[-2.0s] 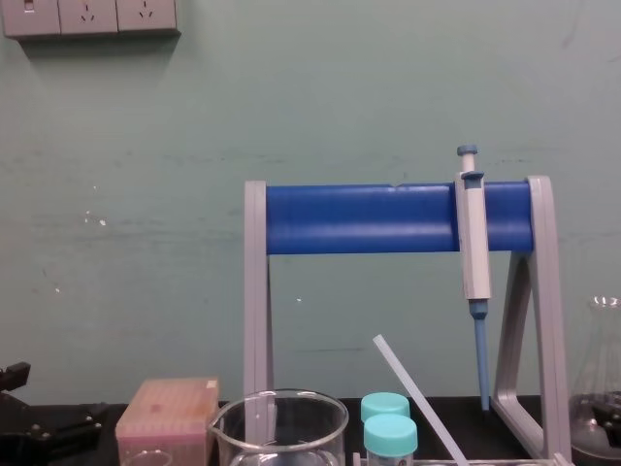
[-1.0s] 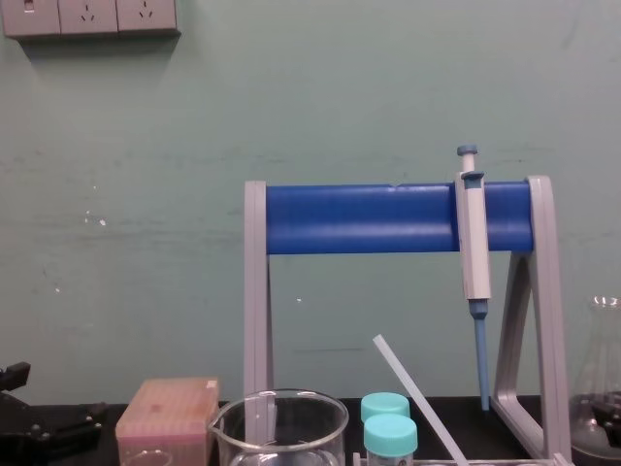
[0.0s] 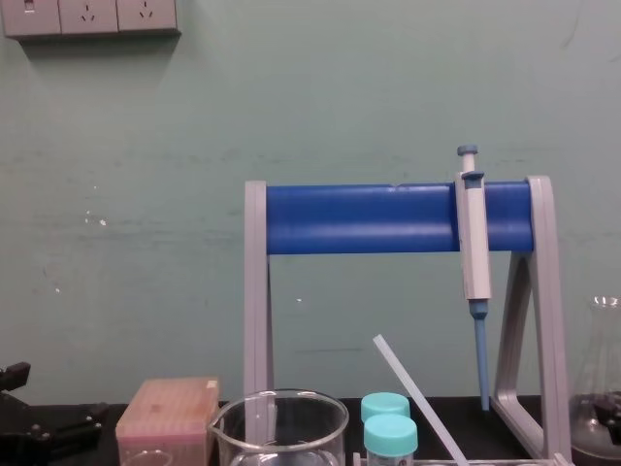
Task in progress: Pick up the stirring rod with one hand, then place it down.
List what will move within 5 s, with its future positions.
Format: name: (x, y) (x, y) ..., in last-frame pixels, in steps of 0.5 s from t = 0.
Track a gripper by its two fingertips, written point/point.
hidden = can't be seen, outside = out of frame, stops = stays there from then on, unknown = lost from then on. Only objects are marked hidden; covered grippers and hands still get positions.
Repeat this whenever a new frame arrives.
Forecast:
white stirring rod: (456, 451) (456, 451) (456, 451) (456, 451) (456, 451) (456, 451) (456, 451) (456, 451) (456, 440) (468, 386) (528, 246)
right black gripper: (596, 411)/(619, 374) (522, 356)/(568, 323) (434, 366)/(476, 326) (392, 379)/(432, 337) (362, 388)/(402, 346) (345, 394)/(385, 351) (350, 386)/(379, 355) (362, 377)/(374, 363) (369, 358)/(375, 350) (398, 289)/(404, 282) (475, 139)/(481, 132)

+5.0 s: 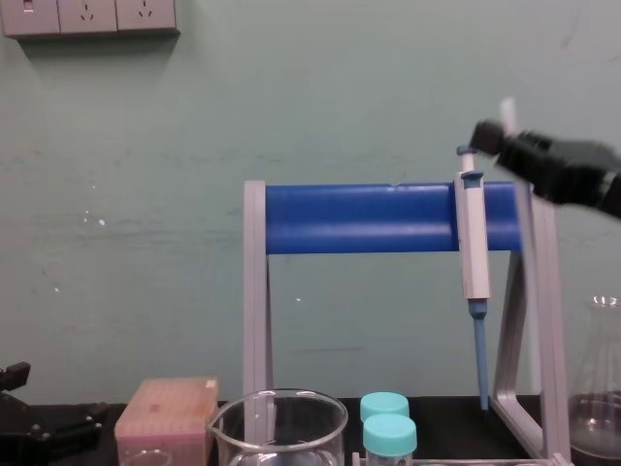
white stirring rod: (528, 246) (576, 227) (578, 233) (574, 237) (571, 240) (572, 241) (573, 243) (570, 247) (566, 252) (551, 264) (508, 303)
right black gripper: (475, 139)/(481, 132) (522, 119)/(530, 114) (523, 126)/(531, 120) (518, 131)/(526, 125) (514, 134)/(522, 128) (514, 135)/(522, 129) (515, 137)/(522, 131) (511, 142)/(519, 136) (507, 147)/(515, 141) (492, 158)/(498, 152) (444, 193)/(451, 187)

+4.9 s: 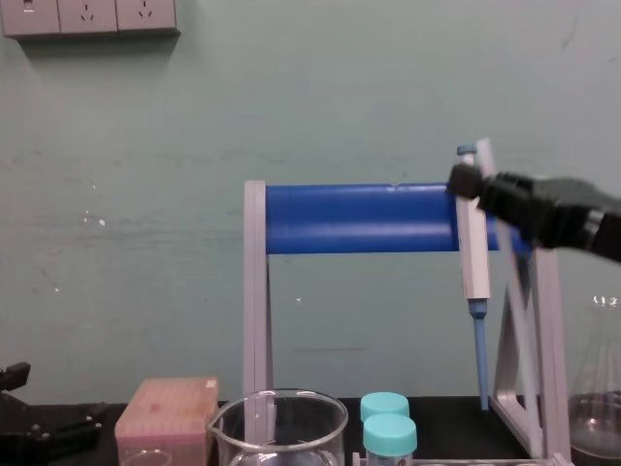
white stirring rod: (514, 293) (483, 341) (467, 371) (460, 400) (456, 414) (460, 429) (460, 436) (455, 450) stops
right black gripper: (451, 182)/(458, 176) (417, 238)/(424, 232) (399, 269)/(406, 263) (391, 299)/(398, 292) (385, 314)/(393, 307) (388, 330)/(395, 323) (388, 338)/(395, 331) (376, 341)/(397, 328) (367, 346)/(406, 322) (469, 333)/(522, 306) (585, 371)/(607, 342)

